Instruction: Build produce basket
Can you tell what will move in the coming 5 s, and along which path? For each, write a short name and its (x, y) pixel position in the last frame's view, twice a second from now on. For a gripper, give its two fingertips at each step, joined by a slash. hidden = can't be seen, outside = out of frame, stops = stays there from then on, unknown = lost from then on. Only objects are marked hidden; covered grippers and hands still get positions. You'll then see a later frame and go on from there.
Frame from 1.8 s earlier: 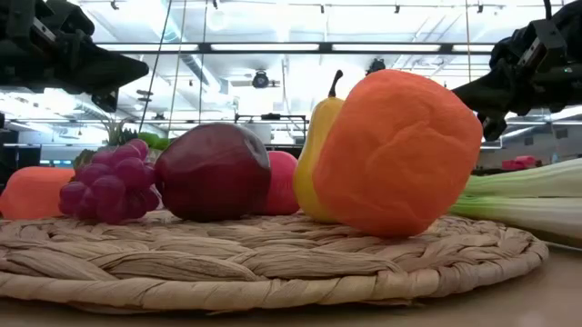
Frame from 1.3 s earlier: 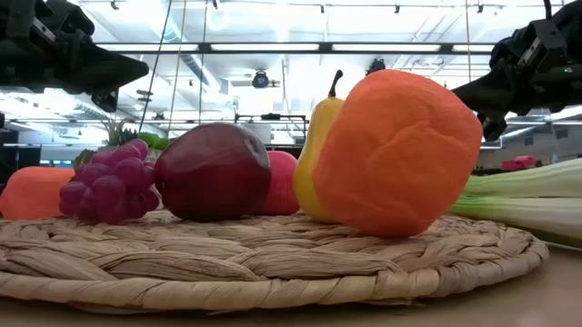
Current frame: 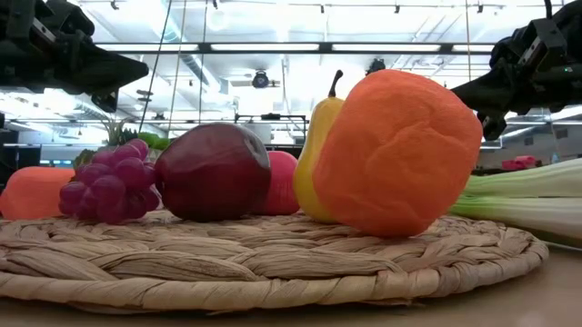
purple grape bunch: (110, 183) (110, 183) (110, 183) (110, 183) (110, 183) (110, 183) (110, 183) (110, 183) (117, 184) (127, 186) (221, 134)
dark red apple: (213, 173) (213, 173) (213, 173) (213, 173) (213, 173) (213, 173) (213, 173) (213, 173) (220, 172) (231, 172) (296, 168)
yellow pear: (335, 162) (335, 162) (335, 162) (335, 162) (335, 162) (335, 162) (335, 162) (335, 162) (335, 162) (335, 162) (426, 162)
robot's left gripper: (148, 72)/(146, 70) (148, 72)/(146, 70) (148, 72)/(146, 70) (148, 72)/(146, 69) (146, 70)/(132, 53) (155, 71)/(131, 49) (127, 146)/(90, 135) (133, 131)/(88, 114) (139, 212)/(92, 211) (142, 198)/(134, 197) (231, 121)/(226, 121)
robot's right gripper: (445, 97)/(444, 98) (445, 97)/(444, 98) (444, 93)/(444, 94) (444, 93)/(444, 94) (445, 90)/(445, 91) (442, 79)/(442, 80) (445, 76)/(444, 77) (445, 76)/(444, 77) (445, 89)/(445, 90) stops

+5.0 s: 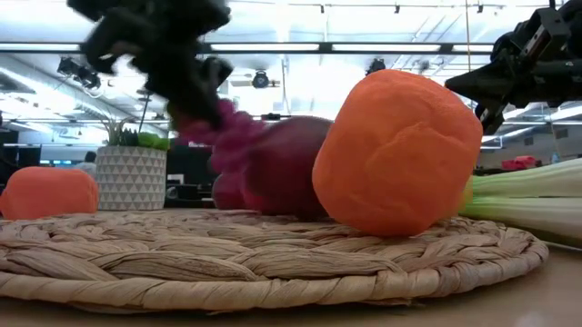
purple grape bunch: (221, 134) (274, 90) (281, 140) (280, 195) stops
dark red apple: (296, 168) (310, 169) stops
yellow pear: (426, 162) (450, 163) stops
red pomegranate: (237, 191) (237, 191) (237, 191) (237, 191) (237, 191) (238, 191) (238, 191) (241, 192) (240, 190) (222, 188) (212, 187)
robot's left gripper: (231, 121)/(226, 121) (284, 72)/(284, 72) (270, 97)/(272, 98) (269, 106)/(276, 106) (274, 141)/(272, 145) (247, 163)/(242, 173) (241, 173)/(237, 181) (239, 184)/(235, 193) (234, 182)/(231, 185) (229, 142)/(224, 140) (248, 118)/(245, 117)
robot's right gripper: (445, 86)/(444, 87) (445, 86)/(444, 87) (444, 85)/(443, 86) (439, 88)/(439, 89) (439, 93)/(439, 93) (440, 99)/(440, 99) (440, 99)/(440, 100) (440, 102)/(440, 102) (440, 102)/(440, 103) (440, 103)/(440, 104) (439, 77)/(439, 78)

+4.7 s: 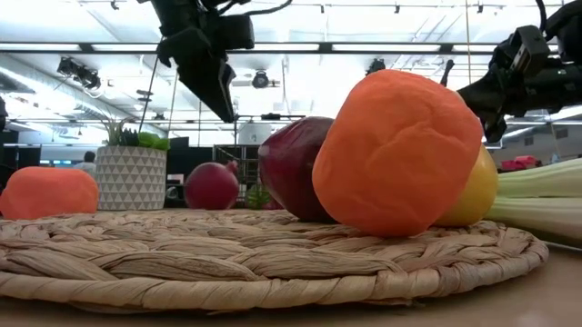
red pomegranate: (211, 187) (213, 187) (241, 189) (248, 190) (231, 188) (235, 189) (236, 190) (238, 190) (234, 189) (238, 189) (241, 190)
orange sweet potato: hidden hidden hidden hidden hidden hidden hidden (457, 145) (407, 111) (348, 97) hidden
robot's left gripper: (231, 123)/(227, 122) (261, 126)/(261, 124) (244, 91)/(242, 85) (231, 111)/(229, 105) (227, 116)/(225, 111) stops
robot's right gripper: (440, 103)/(440, 104) (440, 90)/(438, 94) (443, 128)/(451, 143) (475, 149)/(489, 159) (494, 179)/(508, 184) (490, 194)/(498, 196) (492, 195)/(496, 196) (471, 168)/(472, 168) (407, 100)/(408, 101) (350, 82)/(351, 83) (325, 104)/(327, 105)

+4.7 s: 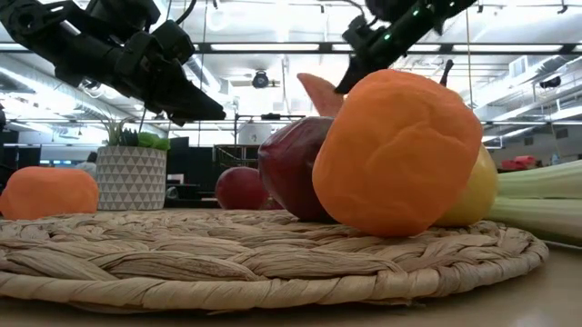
robot's left gripper: (224, 116)/(221, 110) (225, 118)/(223, 113) (225, 120)/(223, 114) (224, 127)/(222, 121) (223, 131)/(222, 127) (224, 126)/(222, 121) (223, 126)/(222, 121) (223, 127)/(221, 122) (225, 124)/(223, 118) (227, 115)/(225, 109) (227, 116)/(225, 109)
robot's right gripper: (334, 94)/(335, 94) (325, 108)/(328, 109) (337, 99)/(346, 105) (367, 124)/(380, 130) (393, 156)/(411, 157) (395, 173)/(412, 172) (401, 185)/(422, 189) (405, 193)/(426, 197) (406, 204)/(427, 210) (402, 221)/(417, 221) (419, 220)/(420, 219)

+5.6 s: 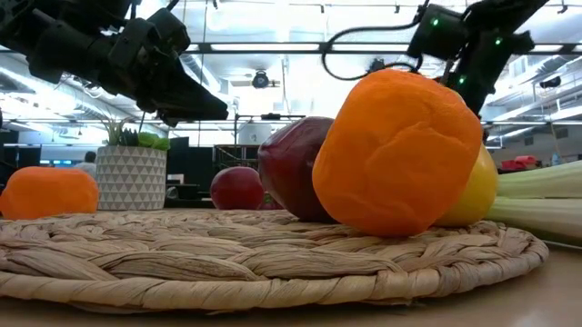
green pear: hidden hidden (357, 78) (333, 80) (315, 104) hidden hidden hidden hidden hidden hidden
robot's left gripper: (226, 115)/(224, 108) (229, 98)/(226, 90) (229, 99)/(227, 91) (230, 99)/(228, 92) (228, 100)/(226, 93) (227, 102)/(224, 95) (228, 103)/(225, 97) (250, 82)/(249, 74) (252, 41)/(249, 29) (268, 18)/(269, 9) outside
robot's right gripper: (424, 169)/(424, 169) (418, 142)/(418, 142) (359, 89)/(359, 89) (332, 108)/(332, 108) (327, 126)/(327, 126) (325, 129)/(331, 132) (317, 104)/(323, 112) (370, 61)/(373, 77) (475, 51)/(478, 83) outside outside

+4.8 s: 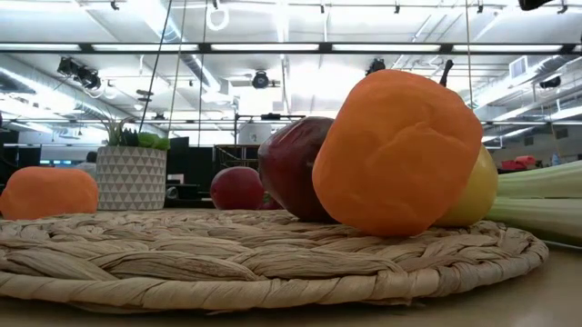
pale green celery bunch: (518, 200) (518, 200) (518, 200) (520, 200) (527, 202) (537, 201) (537, 202) (529, 212) (526, 215) stops
robot's right gripper: outside outside outside outside/(580, 176) outside outside outside outside outside/(579, 208) outside/(567, 224) (562, 229)/(554, 228)

